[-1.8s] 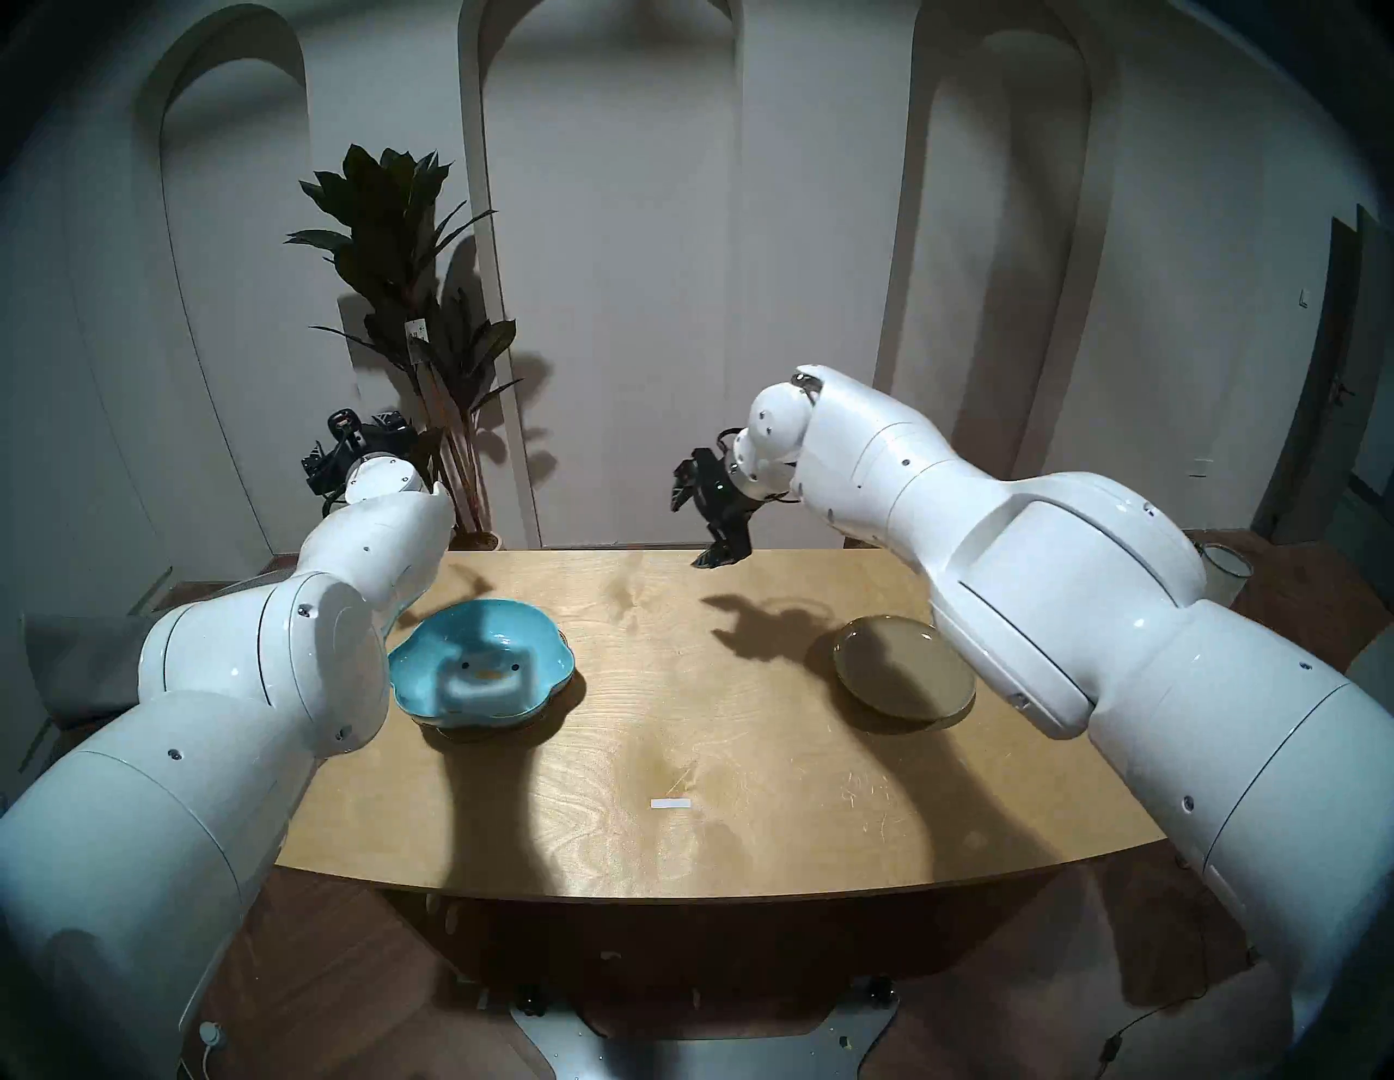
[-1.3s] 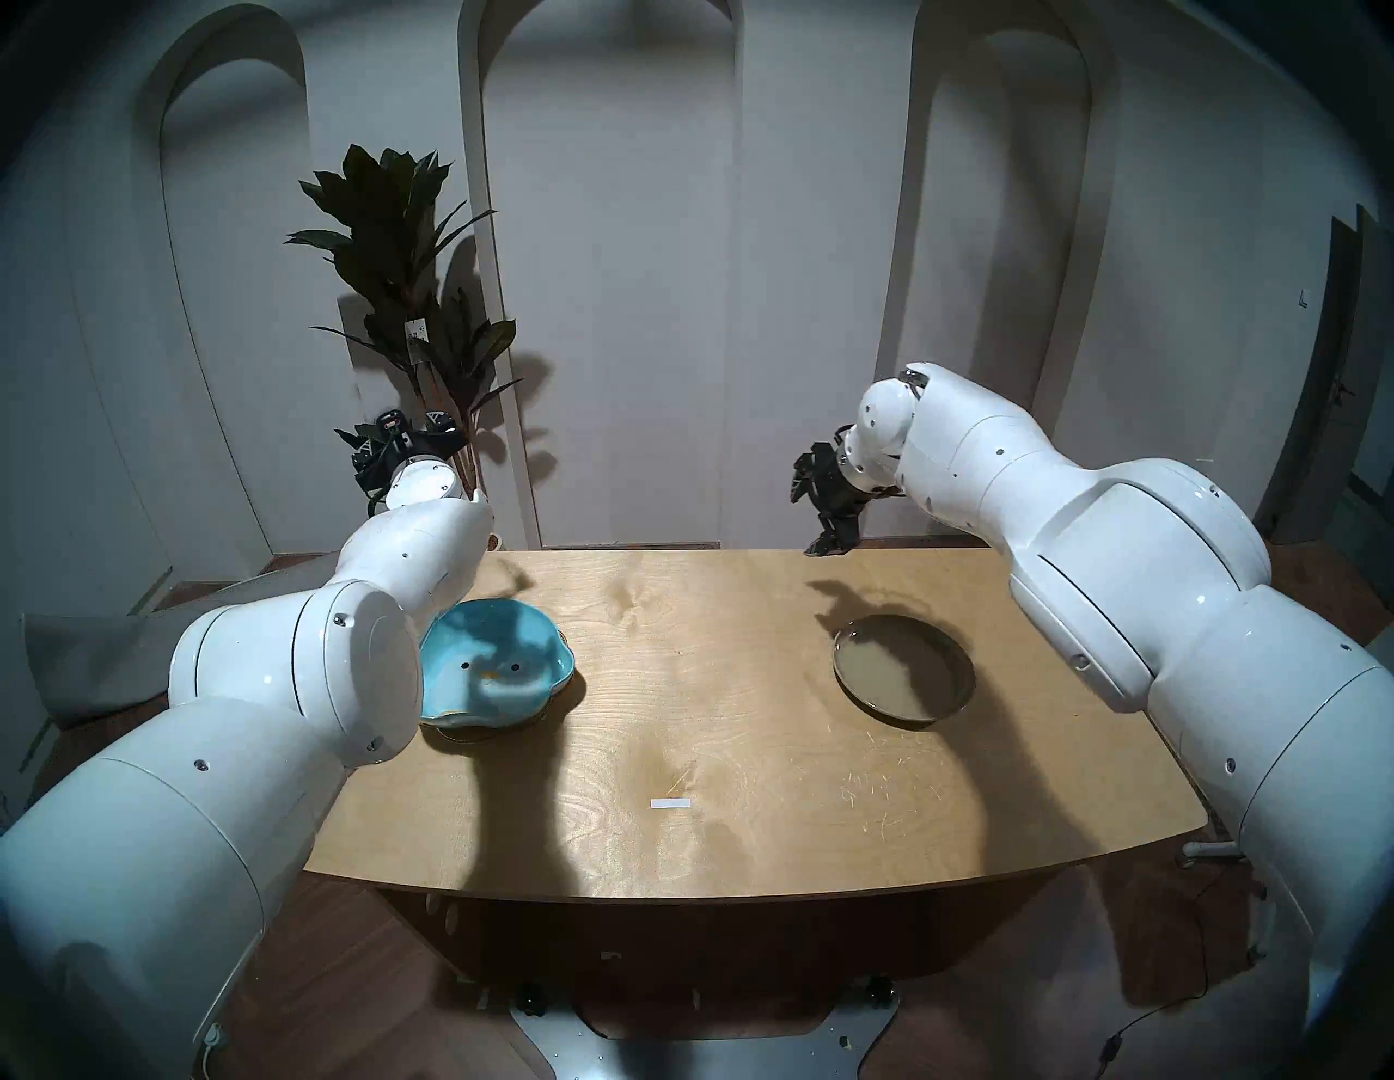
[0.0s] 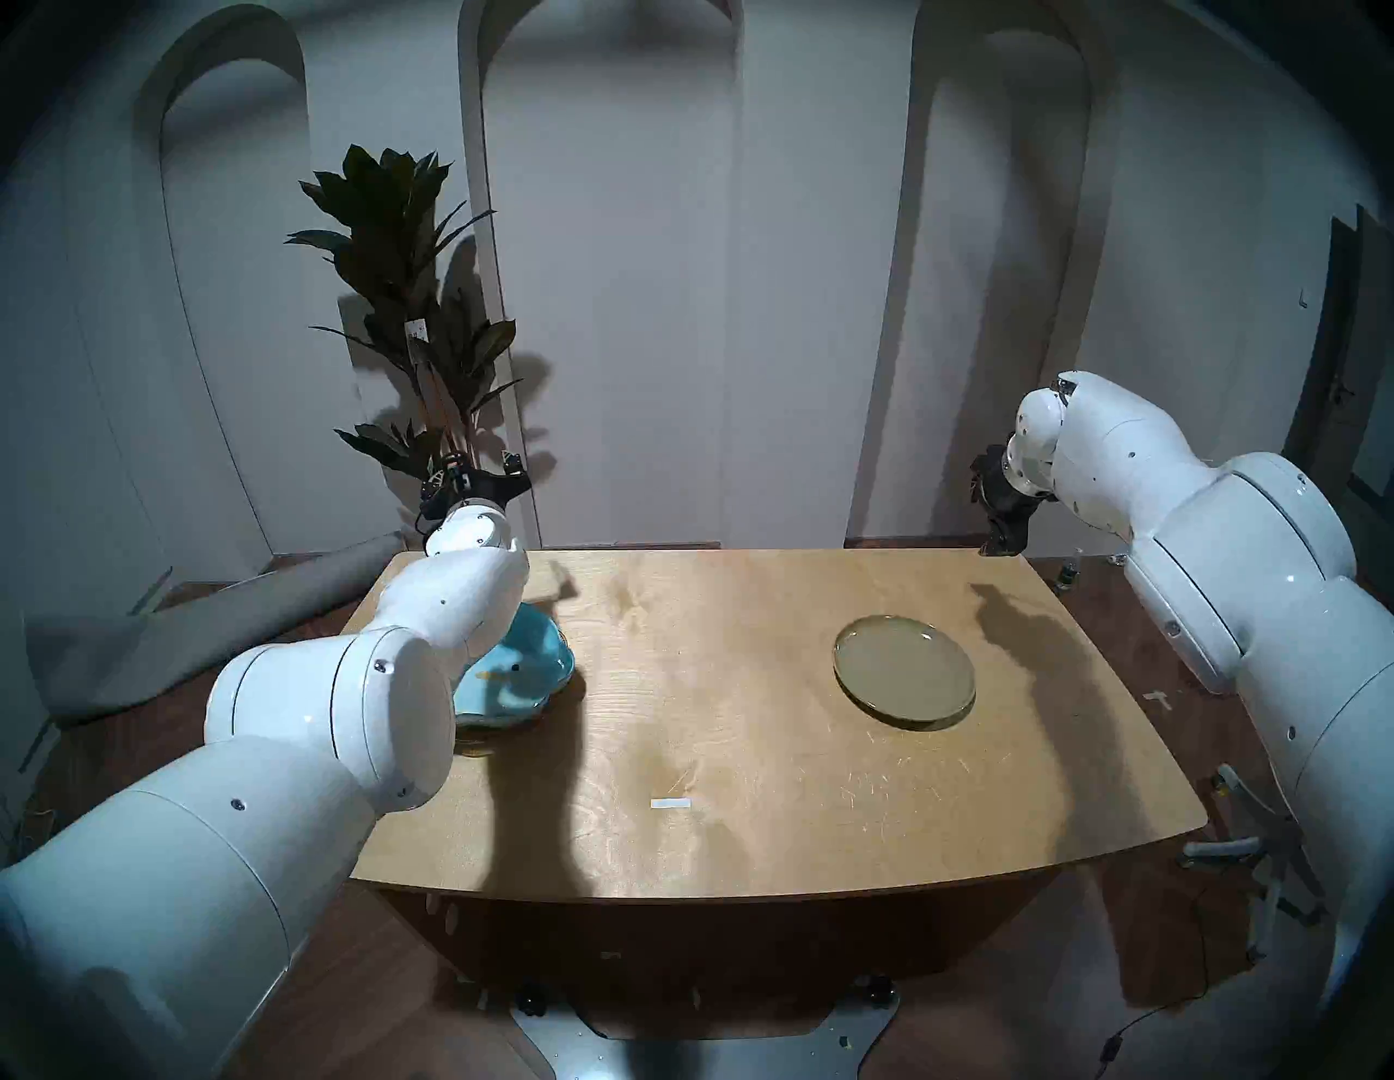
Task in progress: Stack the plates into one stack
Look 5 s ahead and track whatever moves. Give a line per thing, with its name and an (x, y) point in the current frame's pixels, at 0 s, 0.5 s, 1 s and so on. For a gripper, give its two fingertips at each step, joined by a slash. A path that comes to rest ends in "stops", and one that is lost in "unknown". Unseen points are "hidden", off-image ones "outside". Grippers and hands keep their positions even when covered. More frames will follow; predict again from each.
robot's left gripper: (446, 471)/(497, 456) (498, 511)/(548, 499) (547, 474)/(597, 465) (609, 448)/(661, 445) (648, 420)/(701, 423) (664, 413)/(717, 420) (679, 417)/(732, 427) (691, 435)/(742, 448) (702, 449)/(753, 465) (726, 453)/(775, 475) (746, 466)/(793, 494)
robot's right gripper: (972, 544)/(964, 496) (1000, 535)/(990, 486) (1010, 545)/(999, 496) (1011, 558)/(1000, 509) (1006, 574)/(993, 525) (1015, 581)/(1002, 532) (1029, 547)/(1019, 496) (1043, 514)/(1036, 461) (1052, 487)/(1048, 433) (1052, 464)/(1050, 408) (1047, 442)/(1045, 386)

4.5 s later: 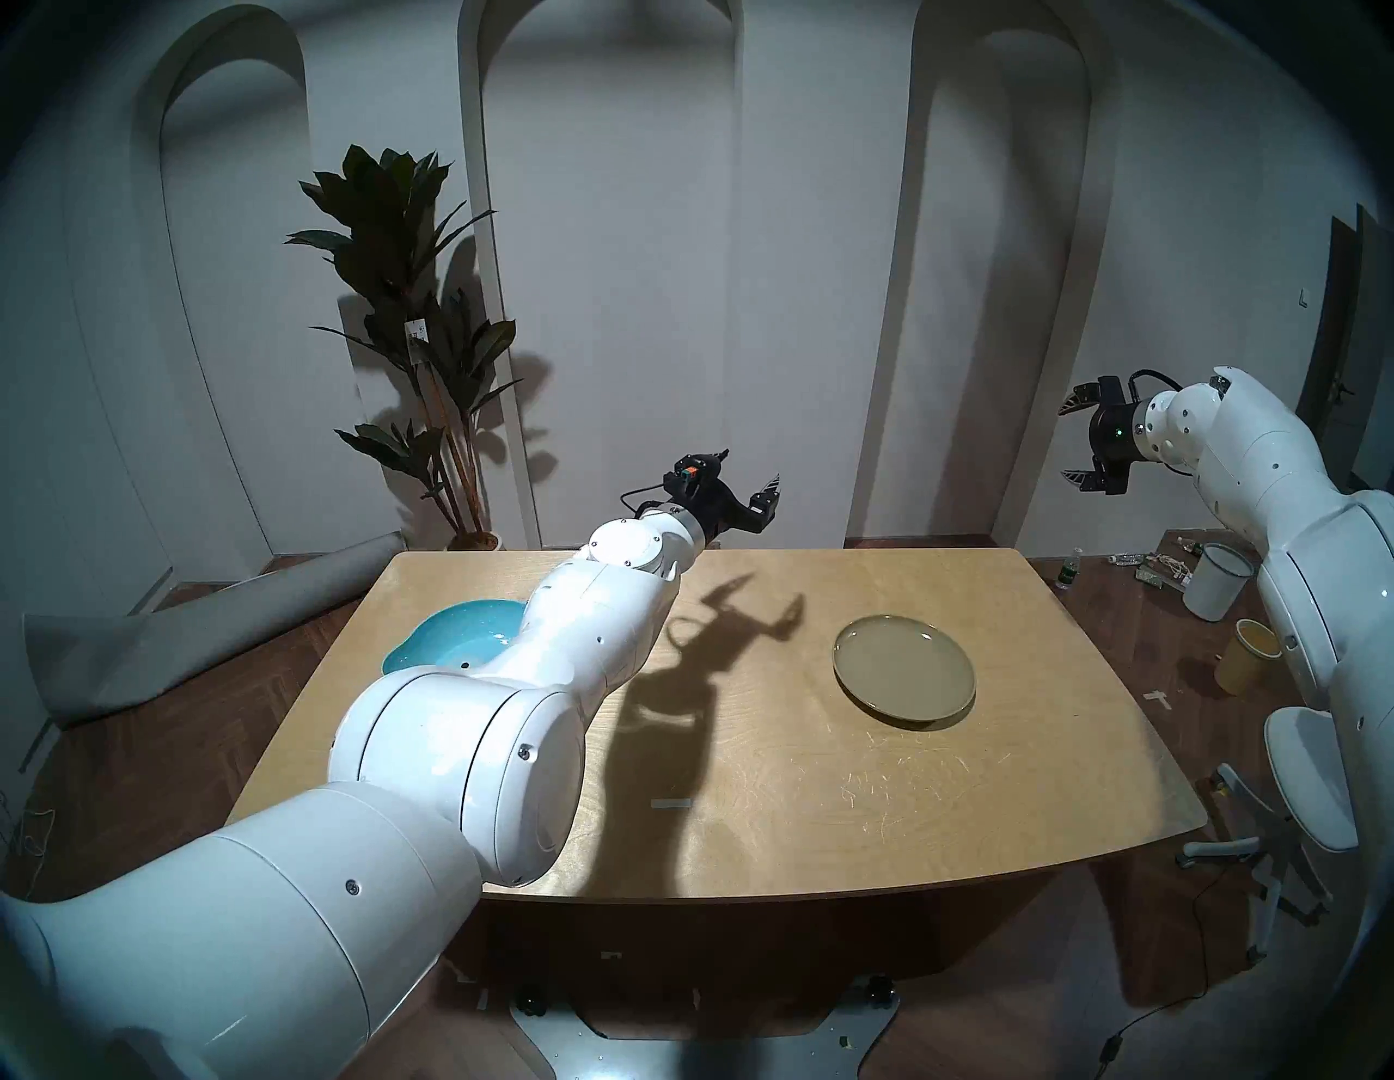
robot's left gripper: (726, 453)/(775, 475) (746, 466)/(793, 494) (749, 467)/(792, 501) (760, 482)/(797, 524) (785, 523)/(816, 572) (815, 548)/(838, 603) (850, 559)/(867, 620) (882, 557)/(896, 623) (901, 571)/(917, 639) (925, 548)/(941, 620) (941, 540)/(956, 613)
robot's right gripper: (1052, 464)/(1050, 408) (1047, 442)/(1045, 386) (1037, 422)/(1036, 364) (1026, 404)/(1025, 345) (1018, 389)/(1018, 329) (1006, 380)/(1007, 318) (992, 375)/(993, 312) (976, 374)/(977, 310) (966, 362)/(970, 296) (967, 350)/(972, 282) (955, 343)/(963, 274)

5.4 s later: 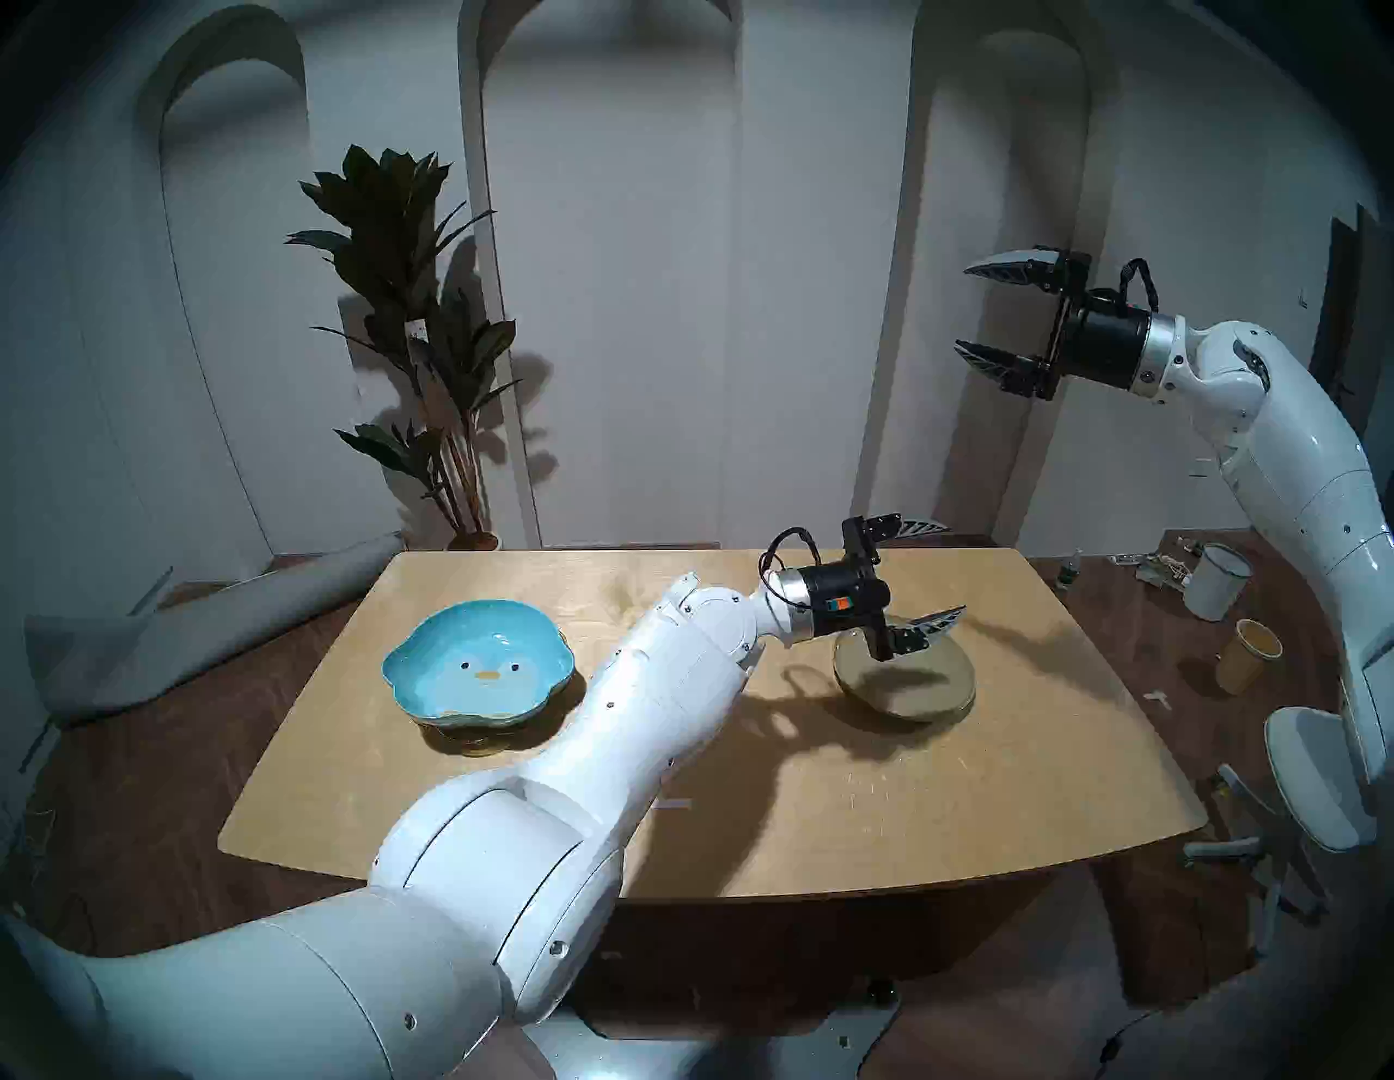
robot's left gripper: (946, 531)/(962, 604) (943, 521)/(959, 594) (927, 521)/(942, 592) (903, 552)/(912, 619) (881, 583)/(882, 647) (855, 598)/(850, 659) (830, 600)/(820, 658) (834, 615)/(817, 669) (858, 628)/(834, 680) (877, 641)/(848, 689) (891, 650)/(856, 693)
robot's right gripper: (945, 342)/(955, 271) (957, 346)/(970, 274) (1043, 293)/(1057, 220) (1068, 283)/(1080, 211) (1066, 289)/(1074, 218) (1054, 303)/(1059, 234) (1039, 325)/(1041, 258) (1028, 346)/(1026, 283) (1020, 360)/(1016, 300) (1014, 370)/(1008, 313) (1008, 383)/(999, 330)

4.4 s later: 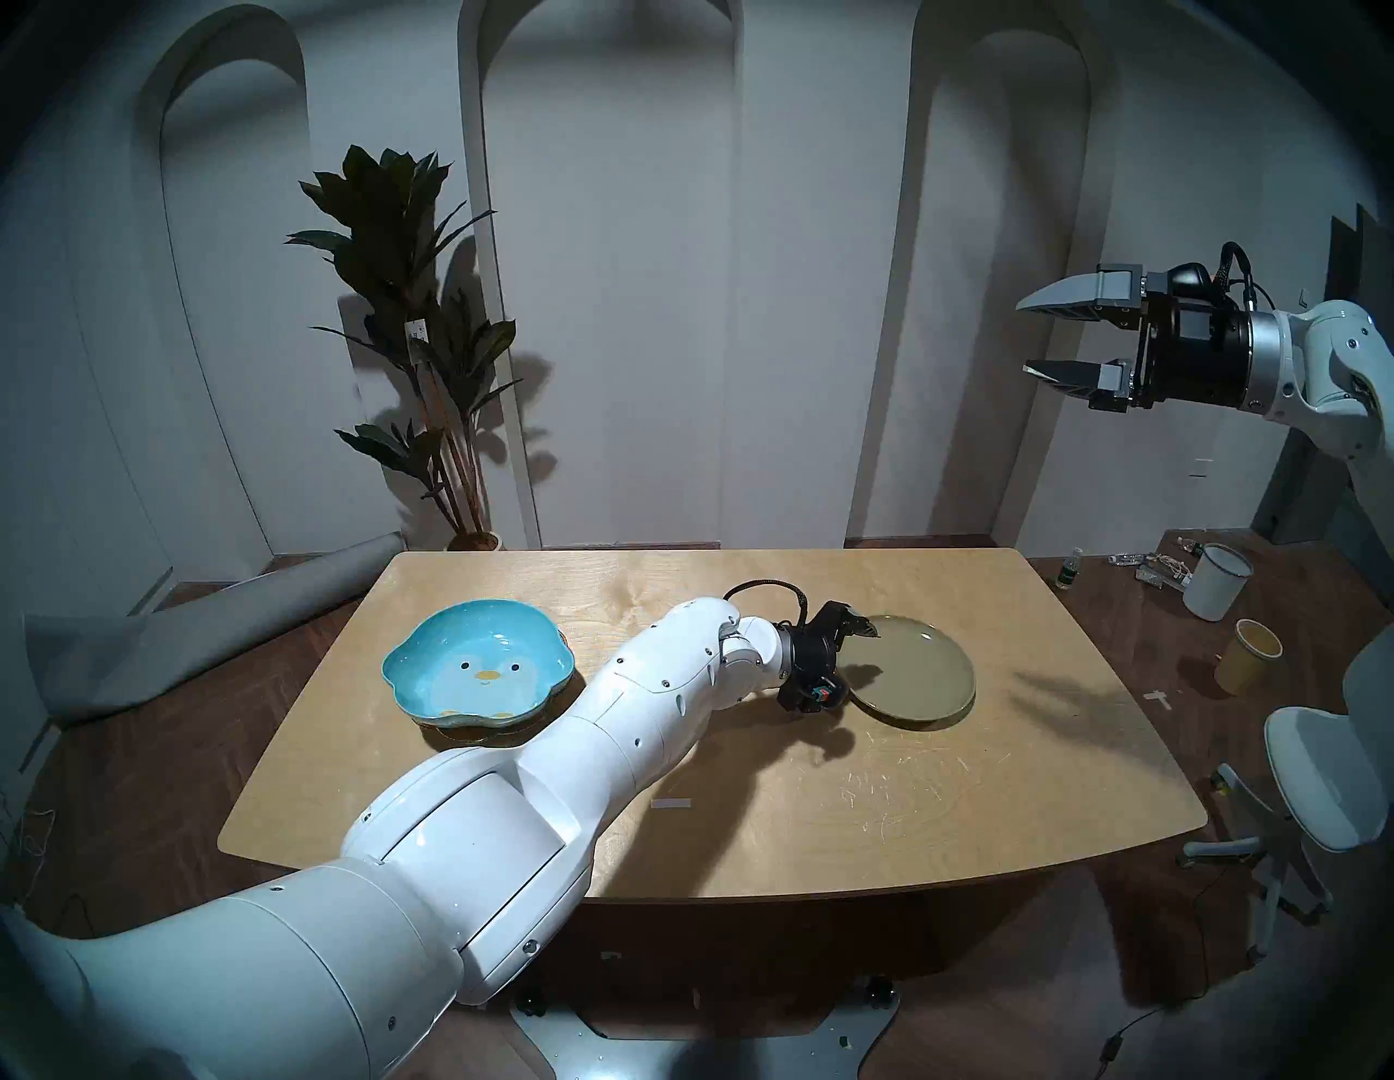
tan round plate: (904, 669) (912, 667) (927, 671) (947, 675) (945, 652) (903, 582) (835, 528) (761, 498) (710, 469) (665, 476) (634, 485)
robot's left gripper: (874, 638)/(846, 687) (888, 649)/(854, 693) (891, 675)/(865, 699) (885, 690)/(884, 691) (886, 640)/(884, 640) (836, 566)/(834, 567) (773, 508)/(772, 508) (691, 483)/(690, 484) (649, 459)/(648, 460) (593, 484)/(592, 485) (572, 459)/(571, 461)
robot's right gripper: (1015, 368)/(1009, 311) (1010, 381)/(1001, 327) (1000, 389)/(990, 338) (988, 394)/(978, 346) (979, 398)/(968, 352) (973, 397)/(963, 354) (971, 386)/(962, 344) (985, 359)/(978, 319) (999, 336)/(998, 300) (1014, 322)/(1022, 293) (1021, 321)/(1040, 307)

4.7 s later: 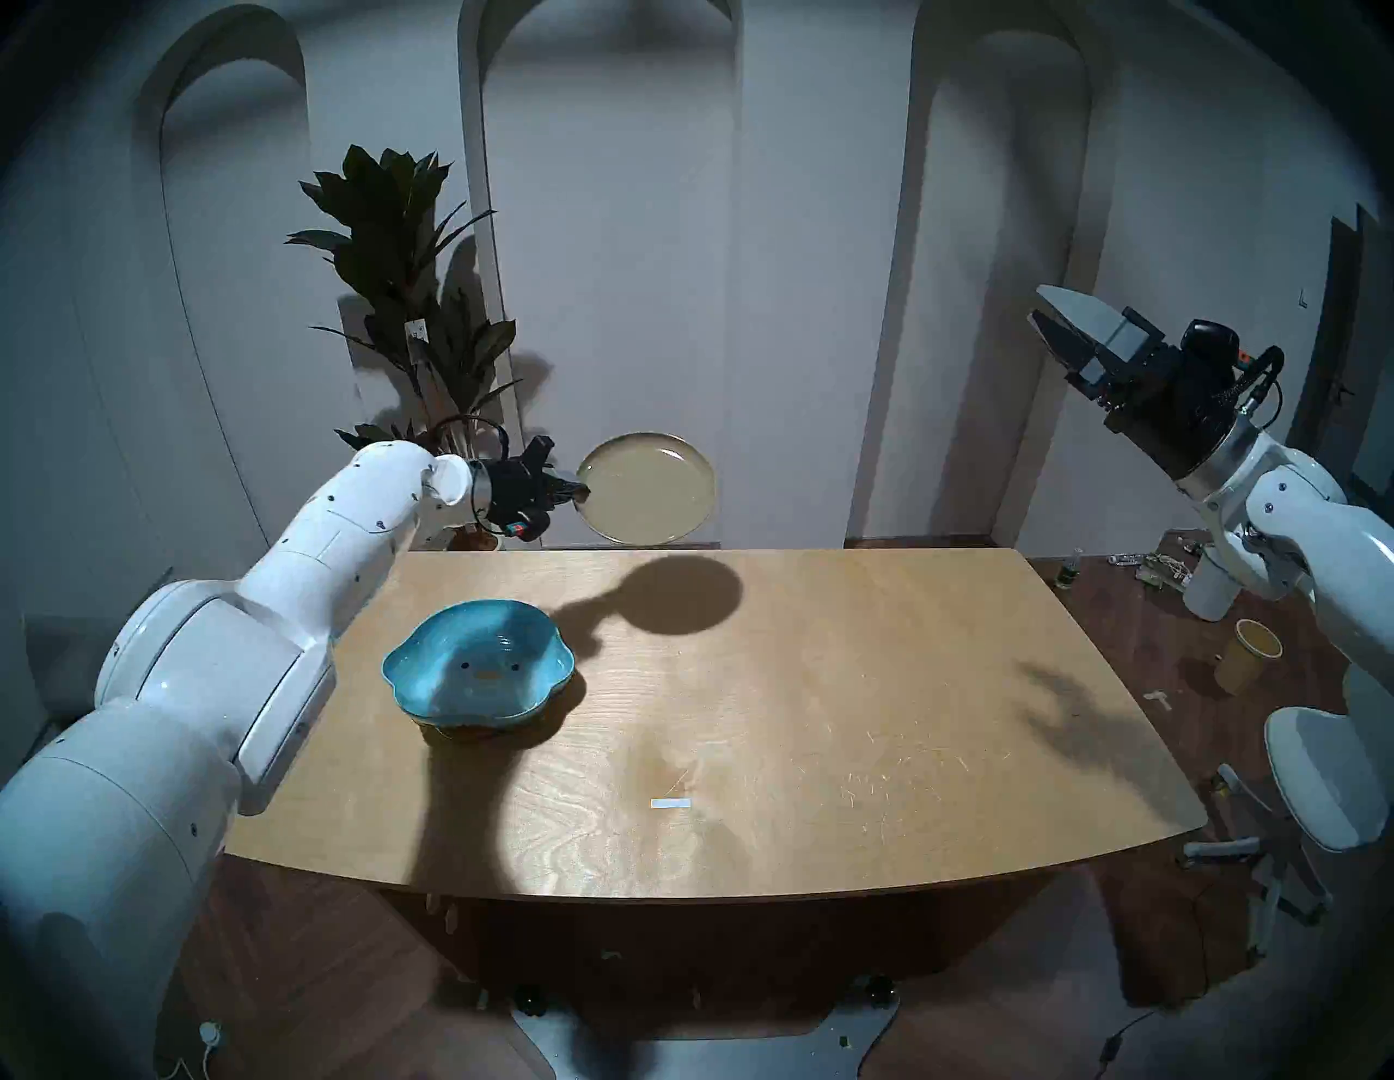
tan round plate: (645, 488) (627, 483) (608, 478) (590, 472) (574, 491) (564, 504) (541, 537) (524, 541) (508, 546) (502, 573) (501, 587)
robot's left gripper: (577, 487)/(577, 488) (578, 440)/(578, 442) (577, 479)/(577, 480) (524, 482)/(523, 483) (507, 491)/(507, 492) (502, 497)/(501, 499) (474, 525)/(474, 526) (461, 531)/(461, 532) (442, 536)/(442, 537) (441, 571)/(440, 572) (443, 582)/(442, 583)
robot's right gripper: (1020, 317)/(1031, 293) (1029, 323)/(1055, 319) (1098, 323)/(1120, 330) (1093, 315)/(1114, 317) (1071, 328)/(1085, 331) (1044, 327)/(1054, 339) (1043, 321)/(1053, 341) (1046, 317)/(1055, 336) (1046, 315)/(1054, 325) (1050, 293)/(1059, 301) (1055, 275)/(1066, 282)

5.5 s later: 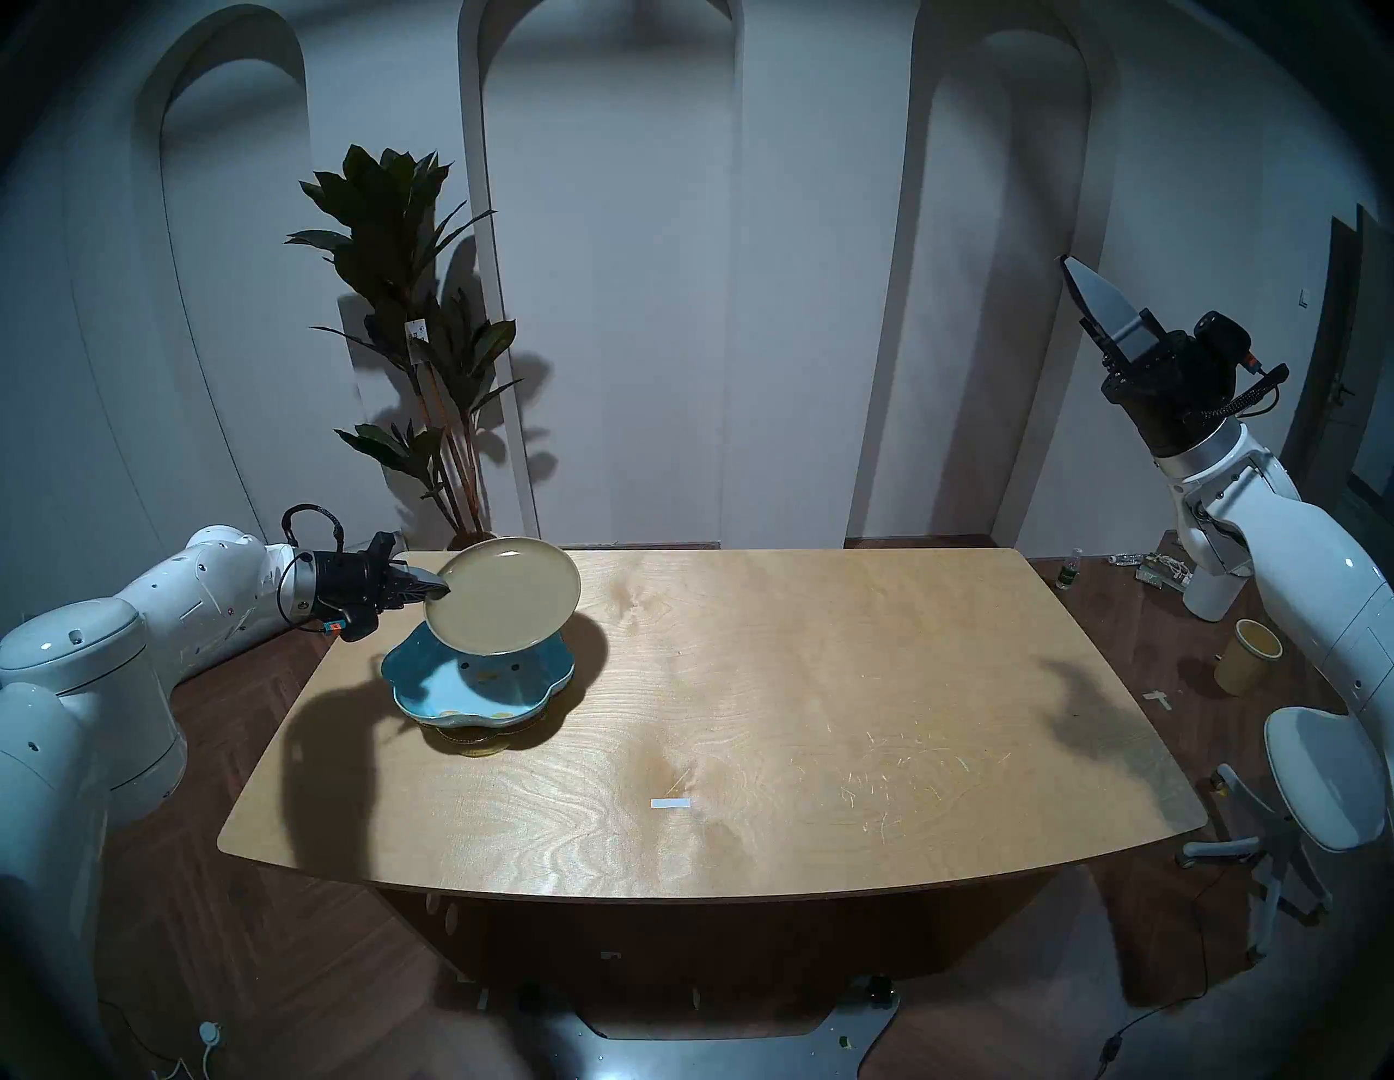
tan round plate: (501, 597) (481, 598) (460, 616) (460, 632) (461, 647) (470, 655) (478, 661) (487, 666) stops
robot's left gripper: (438, 591)/(438, 592) (416, 592)/(415, 594) (395, 611)/(395, 613) (400, 625)/(399, 627) (396, 641)/(395, 642) (404, 653)/(403, 655) (412, 645)/(409, 651) (420, 604)/(399, 646) (425, 474)/(424, 522) (515, 409)/(532, 455) (526, 342)/(554, 386)
robot's right gripper: (1047, 259)/(1059, 262) (1035, 245)/(1044, 244) (1032, 248)/(1044, 248) (1034, 247)/(1052, 248) (1035, 248)/(1056, 251) (1036, 248)/(1059, 252) (1037, 256)/(1059, 262) (1030, 259)/(1051, 266) (1010, 261)/(1030, 265) (960, 296)/(970, 292) (918, 333)/(916, 315)

